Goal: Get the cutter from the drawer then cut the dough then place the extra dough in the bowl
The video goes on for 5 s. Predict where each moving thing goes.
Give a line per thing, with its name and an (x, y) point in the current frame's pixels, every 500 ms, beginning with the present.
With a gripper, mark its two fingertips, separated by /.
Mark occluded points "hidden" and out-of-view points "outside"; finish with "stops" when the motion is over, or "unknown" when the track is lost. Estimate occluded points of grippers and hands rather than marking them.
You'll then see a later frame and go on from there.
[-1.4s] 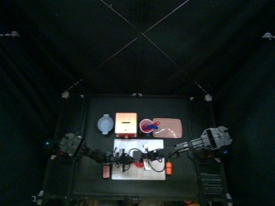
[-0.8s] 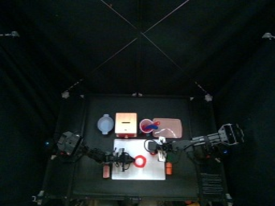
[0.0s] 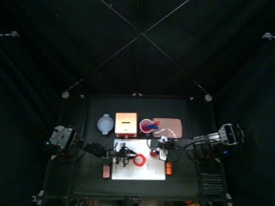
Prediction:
red dough ring: (139, 160) (139, 160) (139, 160) (139, 158) (138, 155) (133, 148) (119, 132) (107, 120) (107, 122) (107, 125) (107, 126)
left gripper: (136, 157)/(138, 154) (136, 160)/(139, 156) (136, 162)/(141, 157) (136, 161)/(140, 156) (136, 157)/(139, 154) (131, 149)/(132, 147) (117, 132)/(117, 130) (106, 119)/(105, 117) (106, 121)/(105, 119) (107, 123)/(106, 121) (107, 124)/(106, 123)

